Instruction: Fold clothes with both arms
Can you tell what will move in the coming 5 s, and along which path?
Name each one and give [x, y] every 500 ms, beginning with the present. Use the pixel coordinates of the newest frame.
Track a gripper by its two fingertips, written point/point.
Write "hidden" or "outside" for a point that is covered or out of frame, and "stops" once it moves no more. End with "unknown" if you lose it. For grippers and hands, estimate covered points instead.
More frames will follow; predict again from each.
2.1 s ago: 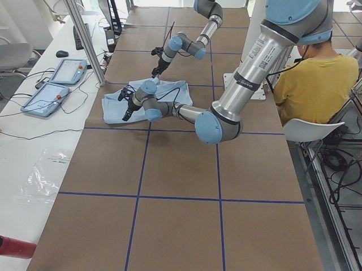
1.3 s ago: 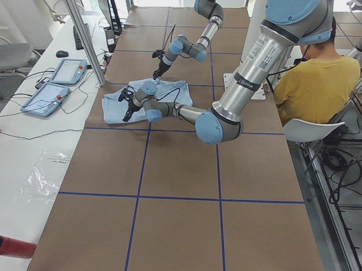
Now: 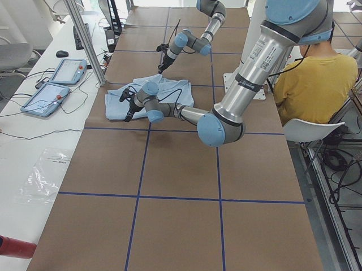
light blue shirt: [149, 98] [154, 93] [159, 87] stops
robot's left gripper: [125, 120]/[131, 110] [125, 120]/[131, 110] [125, 120]/[131, 109] [128, 118]/[134, 108] [132, 119]/[139, 108] [133, 121]/[140, 110] stops
robot's right gripper: [161, 72]/[161, 72] [174, 65]/[174, 65] [174, 63]/[174, 63] [172, 64]/[174, 62] [173, 75]/[177, 68] [182, 83]/[182, 73] [184, 84]/[183, 73] [184, 83]/[183, 73] [184, 81]/[182, 70] [181, 72]/[180, 61] [181, 61]/[179, 50]

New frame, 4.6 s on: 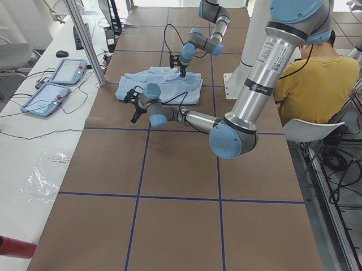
robot's right gripper: [181, 69]/[179, 58] [180, 61]/[179, 50] [183, 71]/[182, 61] [193, 79]/[191, 70] [194, 78]/[192, 73] [191, 75]/[191, 74] [190, 72]/[190, 72] [191, 66]/[191, 66] [188, 68]/[188, 62] [175, 73]/[175, 63] [171, 78]/[171, 68]

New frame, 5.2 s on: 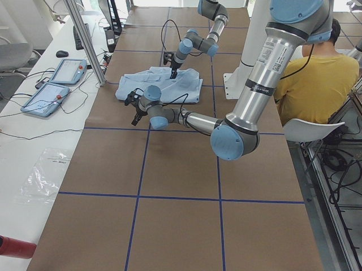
robot's right gripper: [171, 78]/[171, 68] [171, 79]/[170, 69] [168, 75]/[168, 64] [164, 66]/[163, 56] [166, 75]/[166, 65] [173, 81]/[171, 71] [172, 80]/[169, 69] [170, 78]/[167, 68] [170, 78]/[167, 67] [170, 77]/[167, 66] [166, 68]/[163, 58]

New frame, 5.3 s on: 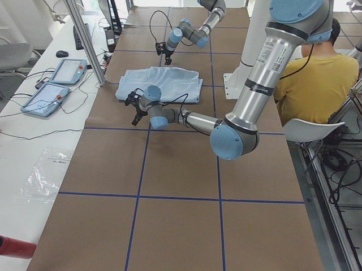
robot's left gripper: [134, 123]/[142, 112] [135, 120]/[141, 108] [153, 102]/[157, 90] [183, 95]/[184, 83] [189, 101]/[190, 91] [191, 104]/[191, 95] [192, 102]/[192, 99] [192, 98]/[192, 98] stops
robot's right gripper: [166, 62]/[164, 52] [165, 53]/[164, 44] [167, 47]/[168, 40] [169, 46]/[171, 41] [169, 46]/[171, 42] [170, 47]/[172, 42] [170, 47]/[172, 43] [175, 55]/[179, 52] [190, 70]/[195, 68] [194, 77]/[200, 76] [193, 81]/[199, 79]

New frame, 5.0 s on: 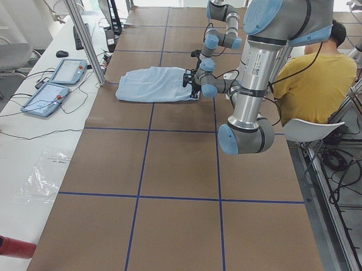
light blue shirt: [159, 85] [159, 85] [159, 85] [159, 85] [159, 85] [160, 84] [163, 84] [171, 87] [178, 91] [175, 92] [169, 94]
robot's left gripper: [191, 97]/[191, 97] [191, 97]/[191, 97] [191, 97]/[191, 97] [191, 97]/[191, 97] [191, 97]/[191, 97] [191, 96]/[191, 96] [195, 83]/[195, 83] [206, 64]/[206, 64] [195, 69]/[195, 69] [167, 81]/[167, 81] [148, 95]/[148, 95]
robot's right gripper: [193, 81]/[199, 79] [194, 81]/[200, 79] [194, 81]/[201, 79] [194, 81]/[200, 80] [194, 81]/[199, 80] [195, 80]/[196, 80] [194, 71]/[194, 71] [204, 56]/[204, 56] [197, 55]/[197, 55] [175, 63]/[175, 63] [155, 74]/[155, 74]

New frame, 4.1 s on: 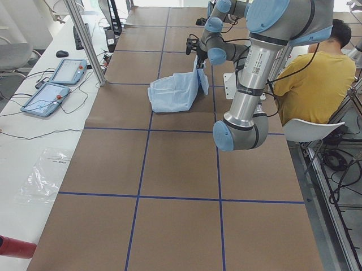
light blue shirt: [179, 91] [174, 93] [169, 94] [165, 96] stops
robot's left gripper: [192, 70]/[192, 70] [164, 83]/[164, 83] [147, 96]/[147, 96] [140, 107]/[140, 106] [135, 106]/[139, 97] [129, 112]/[137, 102] [128, 113]/[137, 104] stops
robot's right gripper: [194, 56]/[194, 56] [172, 65]/[172, 65] [154, 74]/[154, 74] [145, 75]/[148, 74] [144, 77]/[151, 74] [159, 90]/[165, 84] [168, 97]/[172, 90] [170, 99]/[174, 93] [172, 98]/[173, 96] [167, 94]/[167, 94] [149, 81]/[149, 81]

